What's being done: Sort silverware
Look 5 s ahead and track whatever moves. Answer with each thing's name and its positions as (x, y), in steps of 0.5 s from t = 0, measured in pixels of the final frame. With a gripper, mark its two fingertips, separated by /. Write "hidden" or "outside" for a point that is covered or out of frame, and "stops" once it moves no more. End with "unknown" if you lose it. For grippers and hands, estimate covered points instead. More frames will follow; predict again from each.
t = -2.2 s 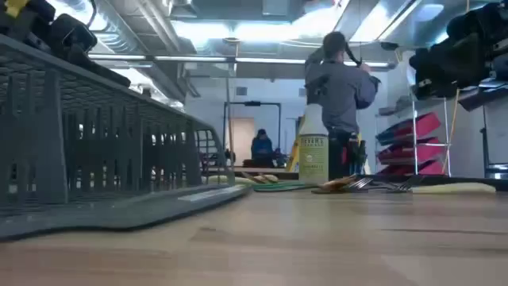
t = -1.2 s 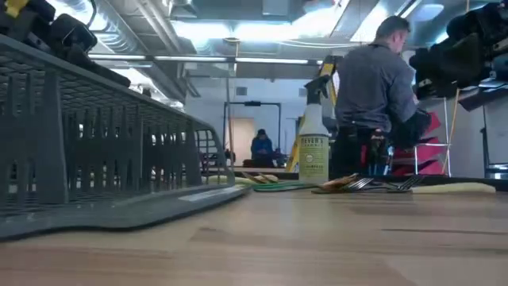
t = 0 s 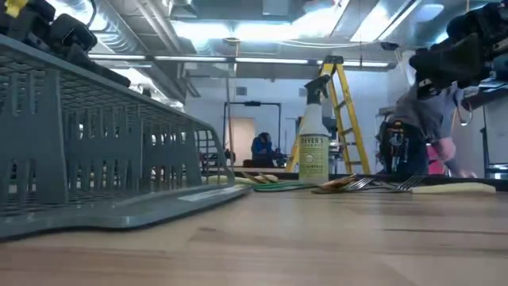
right gripper: (410, 60)/(414, 67) (410, 60)/(414, 67) (410, 60)/(414, 67) (410, 60)/(414, 67) (410, 60)/(414, 67) (408, 54)/(412, 61) (389, 44)/(392, 50) (316, 46)/(319, 54) (211, 57)/(217, 75) (165, 76)/(175, 109) (155, 99)/(158, 138)

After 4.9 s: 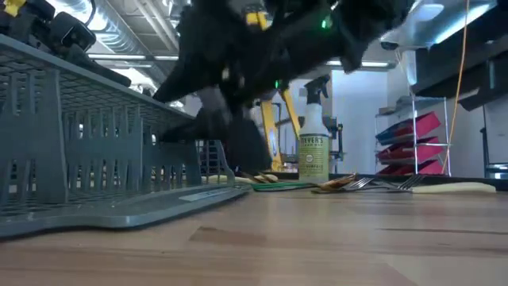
gray plastic cutlery basket: (107, 145) (107, 145) (123, 100) (155, 59) (256, 38) (357, 16) (271, 59) (254, 92) (254, 119) stops
left gripper: (130, 81)/(127, 87) (130, 81)/(127, 87) (131, 77)/(126, 87) (131, 69)/(124, 88) (133, 51)/(117, 89) (135, 33)/(110, 90) (131, 40)/(107, 96) (131, 45)/(108, 97) stops
right gripper: (154, 98)/(159, 139) (157, 102)/(154, 135) (160, 63)/(159, 84) (163, 32)/(163, 44) outside outside outside (348, 54)/(358, 57) (345, 92)/(357, 94) (337, 89)/(359, 89) (321, 68)/(361, 64)

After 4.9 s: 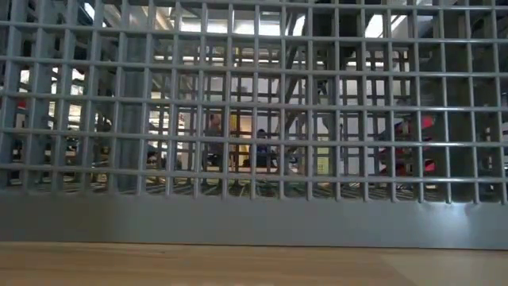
green-handled gold fork: (282, 183) (282, 183) (282, 183) (282, 183) (282, 183) (282, 183) (282, 183) (285, 160) (289, 122) (278, 59) (296, 19)
left gripper: (131, 48)/(110, 98) (131, 48)/(110, 98) (131, 50)/(110, 100) (133, 56)/(111, 105) (140, 72)/(115, 114) (156, 105)/(125, 132) (159, 111)/(127, 135) (158, 111)/(127, 135) (158, 110)/(127, 135) (156, 108)/(127, 134) (148, 101)/(126, 128)
right gripper: (321, 68)/(361, 64) outside outside outside (289, 118)/(321, 121) (286, 164)/(312, 166) (290, 179)/(303, 180) (292, 159)/(300, 160) (292, 122)/(300, 123) (280, 57)/(288, 59) outside

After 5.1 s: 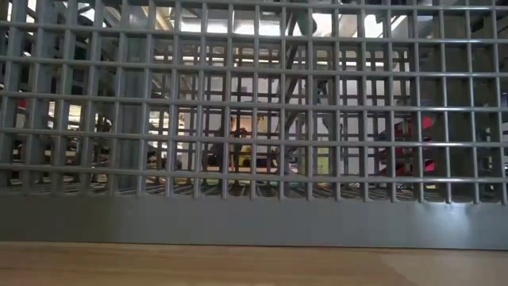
green-handled gold fork: (302, 14) hidden hidden hidden (413, 119) (389, 109) stops
left gripper: (147, 99)/(125, 127) (143, 91)/(123, 119) (142, 87)/(122, 116) (142, 82)/(121, 112) (141, 79)/(121, 110) (151, 84)/(129, 112) (173, 107)/(147, 126) (197, 147)/(167, 152) (201, 168)/(174, 169) (198, 180)/(179, 180) (191, 181)/(185, 181)
right gripper: outside outside outside outside outside outside outside (306, 30)/(325, 44) (301, 30)/(324, 44) (299, 31)/(323, 44) (295, 32)/(321, 46)

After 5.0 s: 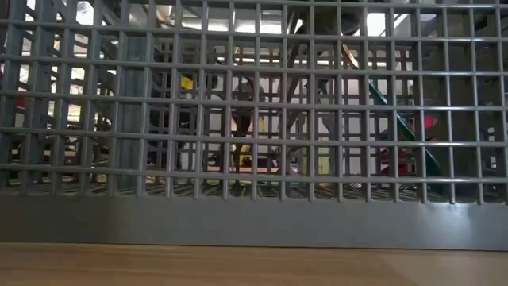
green-handled gold spoon: (192, 180) (195, 146) (206, 103) (221, 89) (237, 78) (251, 72) (258, 72) (270, 67) (292, 54) (313, 29) (325, 12)
left gripper: (191, 181)/(185, 181) (193, 145)/(187, 145) (203, 103)/(197, 102) (214, 87)/(208, 86) (228, 76)/(221, 74) (241, 68)/(235, 67) (246, 66)/(234, 64) (248, 50)/(213, 51) (220, 25)/(188, 28) outside outside
right gripper: (295, 32)/(321, 46) (295, 33)/(319, 49) (290, 44)/(316, 60) (281, 58)/(306, 77) (273, 65)/(293, 86) (268, 69)/(280, 88) (270, 75)/(275, 81) (279, 72)/(284, 77) (299, 60)/(305, 63) (319, 31)/(325, 35) (330, 12)/(337, 15)

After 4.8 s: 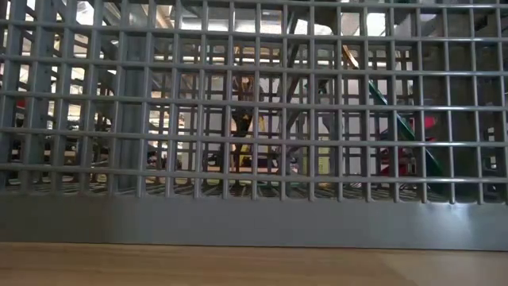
green-handled gold spoon: (325, 12) hidden hidden (475, 17) (465, 22) (450, 32) (434, 42) (425, 48) stops
left gripper: outside outside outside outside outside outside outside (157, 93)/(128, 109) (172, 137)/(142, 145) (176, 167)/(147, 169) (171, 178)/(148, 178)
right gripper: (330, 12)/(337, 15) outside outside outside outside outside outside outside (349, 24)/(369, 33) stops

